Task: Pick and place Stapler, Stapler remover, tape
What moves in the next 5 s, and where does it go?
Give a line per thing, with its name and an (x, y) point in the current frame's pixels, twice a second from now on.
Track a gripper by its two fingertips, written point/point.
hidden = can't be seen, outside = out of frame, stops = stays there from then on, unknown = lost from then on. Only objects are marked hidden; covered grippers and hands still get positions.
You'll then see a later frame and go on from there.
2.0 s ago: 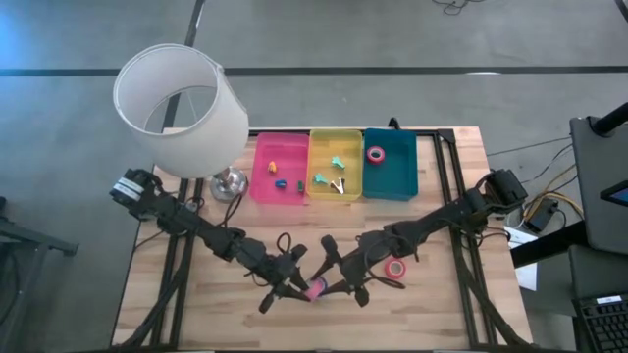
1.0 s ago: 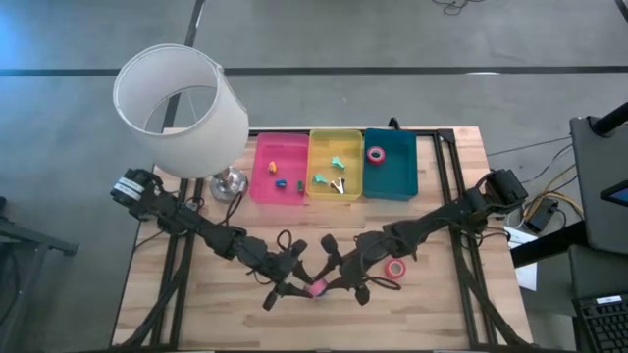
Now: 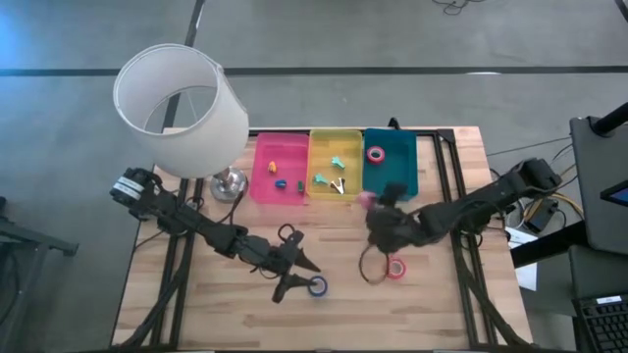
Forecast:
pink tape roll: (367, 200) (384, 174) (394, 181) (396, 183) stops
robot's right gripper: (366, 204)/(368, 198) (383, 177)/(387, 173) (383, 178)/(389, 171) (374, 175)/(381, 166) (357, 192)/(361, 182) (349, 218)/(351, 207) (360, 253)/(359, 242) (386, 262)/(389, 252) (392, 268)/(395, 258) stops

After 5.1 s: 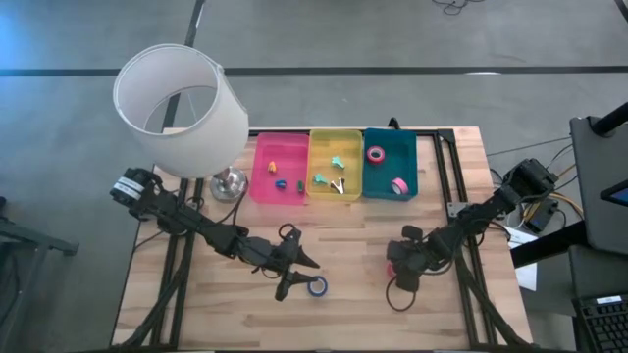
red tape roll: (395, 269) (389, 265) (382, 178) hidden hidden hidden hidden (397, 151) stops
robot's left gripper: (320, 267)/(318, 279) (320, 266)/(318, 279) (320, 260)/(320, 272) (320, 254)/(321, 266) (320, 254)/(321, 266) (319, 254)/(320, 266) (319, 255)/(320, 266) (327, 272)/(329, 283) (312, 269)/(314, 280) (314, 274)/(316, 285) (322, 271)/(323, 273)
robot's right gripper: (396, 265)/(397, 258) (387, 259)/(387, 256) (384, 177)/(386, 175) (393, 148)/(395, 146) (393, 151)/(397, 149) (388, 145)/(396, 141) (369, 157)/(376, 152) (356, 222)/(358, 212) (365, 255)/(364, 244) stops

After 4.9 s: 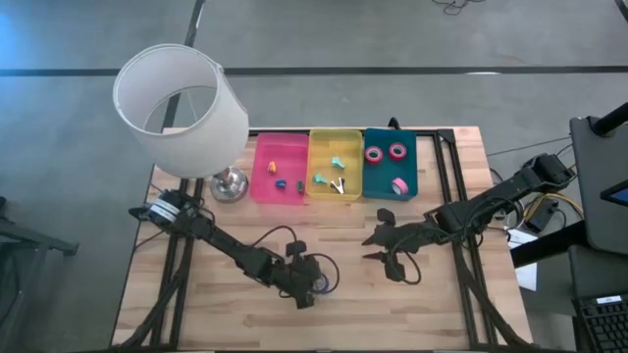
blue tape roll: (319, 283) (338, 252) (336, 238) (337, 231) (338, 230) (338, 229) (339, 229) (339, 220) (356, 186) (371, 168) (377, 170)
robot's left gripper: (319, 273)/(319, 276) (335, 244)/(337, 247) (331, 227)/(334, 230) (331, 222)/(334, 225) (332, 221)/(334, 223) (333, 220)/(336, 224) (334, 221)/(338, 227) (332, 221)/(340, 230) (335, 229)/(342, 240) (332, 237)/(338, 247) (330, 237)/(336, 247)
robot's right gripper: (364, 256)/(363, 246) (358, 257)/(357, 246) (349, 237)/(351, 228) (342, 232)/(344, 224) (341, 231)/(343, 223) (341, 229)/(343, 223) (342, 229)/(344, 223) (343, 221)/(345, 216) (357, 190)/(360, 185) (372, 168)/(377, 165) (370, 179)/(375, 175)

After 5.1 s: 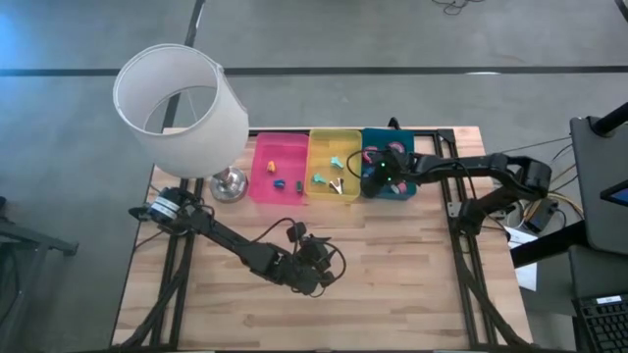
robot's left gripper: (330, 237)/(336, 247) (330, 237)/(336, 247) (330, 237)/(336, 247) (330, 237)/(336, 247) (330, 237)/(336, 247) (330, 237)/(336, 247) (305, 224)/(312, 233) (273, 231)/(274, 232) (255, 235)/(255, 235) (259, 260)/(259, 260) (251, 260)/(251, 260)
robot's right gripper: (369, 179)/(374, 175) (371, 174)/(377, 170) (383, 171)/(389, 167) (393, 187)/(398, 183) (397, 179)/(402, 176) (392, 182)/(395, 180) (363, 189)/(364, 189) (362, 251)/(362, 251) (377, 254)/(377, 254) (399, 239)/(399, 239) (404, 228)/(404, 228)

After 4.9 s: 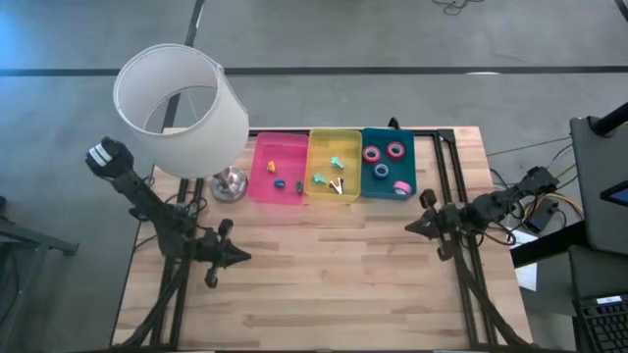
robot's left gripper: (250, 258)/(250, 258) (260, 246)/(260, 246) (264, 221)/(264, 221) (252, 217)/(252, 217) stops
robot's right gripper: (405, 230)/(405, 230) (405, 227)/(405, 227) (405, 228)/(405, 228) (405, 227)/(405, 227) (404, 228)/(404, 228) (408, 244)/(408, 244) stops

